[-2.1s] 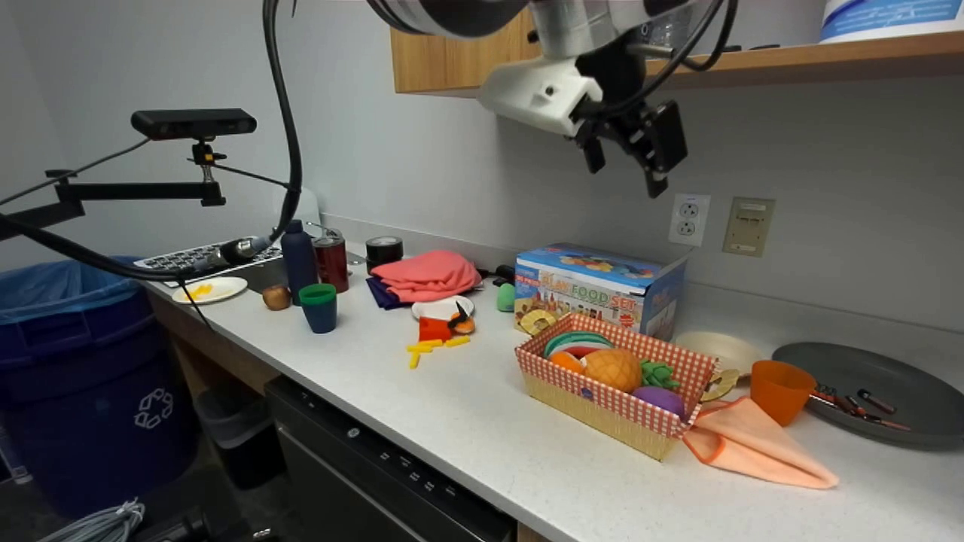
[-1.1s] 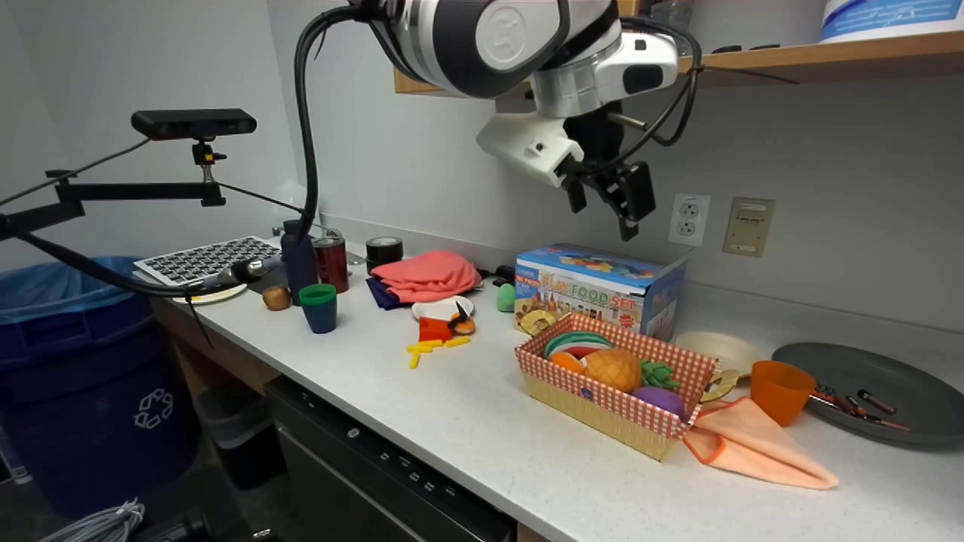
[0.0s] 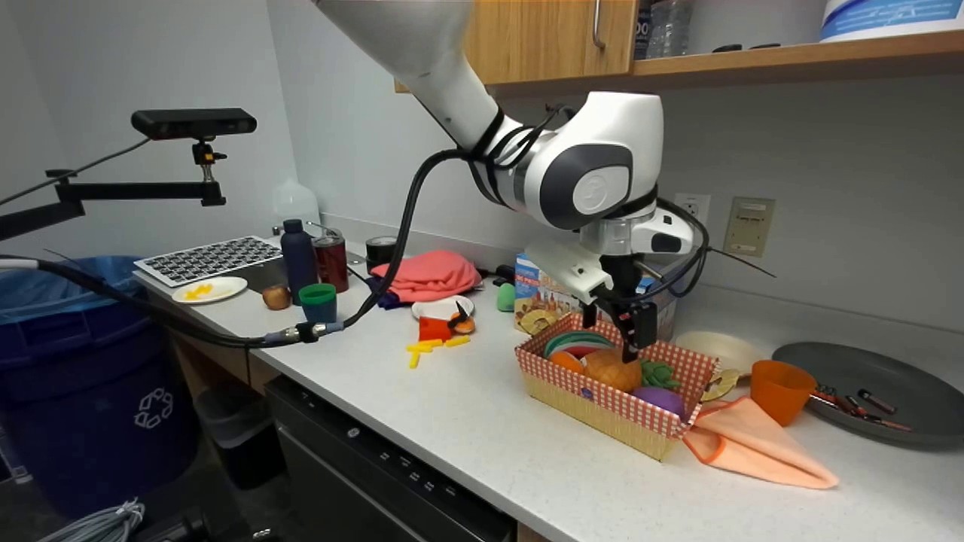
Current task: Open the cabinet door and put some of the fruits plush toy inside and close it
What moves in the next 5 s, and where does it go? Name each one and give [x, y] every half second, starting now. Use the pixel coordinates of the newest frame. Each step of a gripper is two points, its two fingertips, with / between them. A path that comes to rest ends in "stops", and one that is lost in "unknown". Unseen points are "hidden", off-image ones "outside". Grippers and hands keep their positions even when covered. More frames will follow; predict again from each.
pineapple plush toy: [624, 370] [624, 370] [624, 372] [626, 374] [636, 363] [632, 283] [650, 150] [669, 45] hidden [693, 0] [702, 10]
gripper: [626, 359]/[589, 328] [634, 362]/[597, 332] [641, 391]/[604, 358] [634, 382]/[613, 363] [629, 356]/[622, 350] [631, 282]/[623, 277] [651, 150]/[639, 147] outside outside outside outside

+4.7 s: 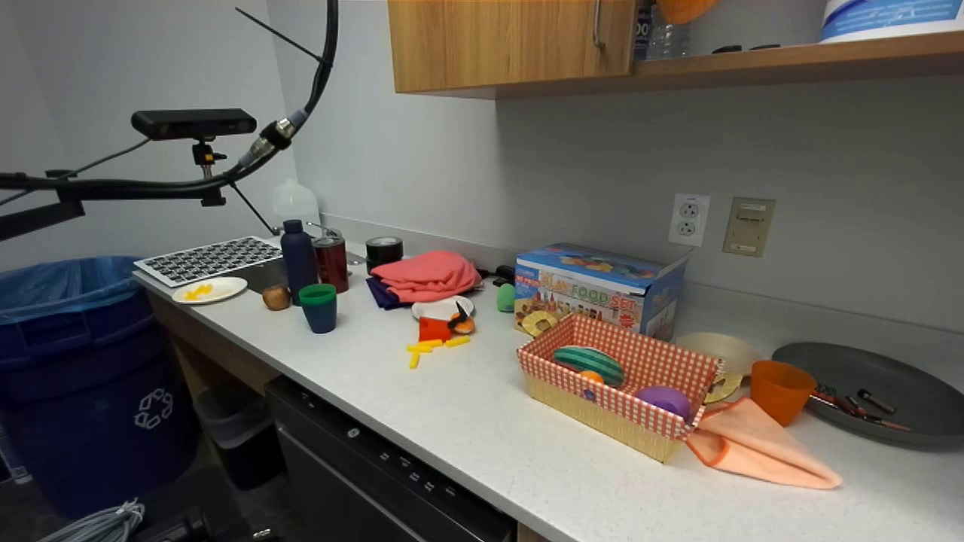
pineapple plush toy: [693, 0] [707, 15] [700, 28] [674, 34] stops
gripper: outside outside outside outside outside [790, 12]/[694, 35] [739, 99]/[651, 101] [770, 74]/[671, 84] outside outside outside

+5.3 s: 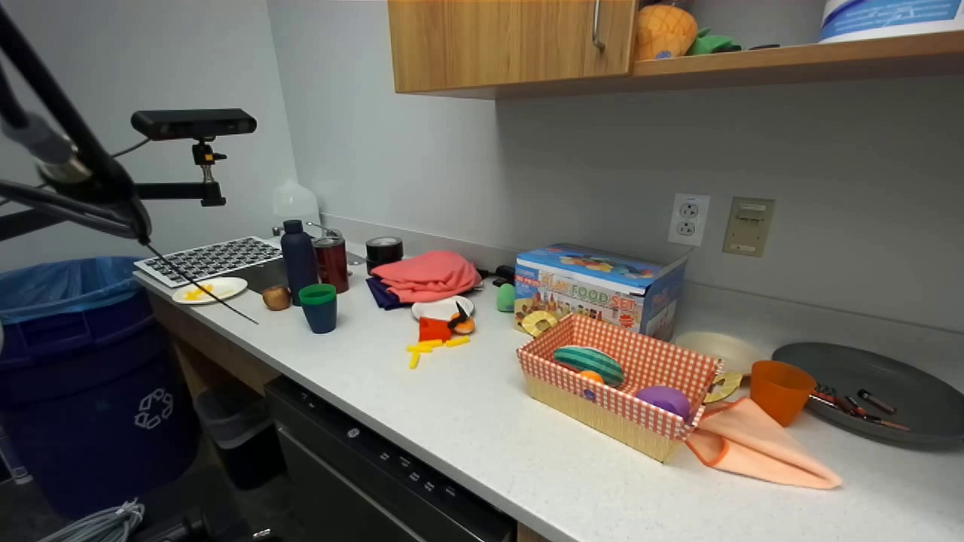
wooden cabinet door: hidden hidden hidden hidden hidden hidden hidden [922, 4] [851, 12] [793, 21] [786, 26]

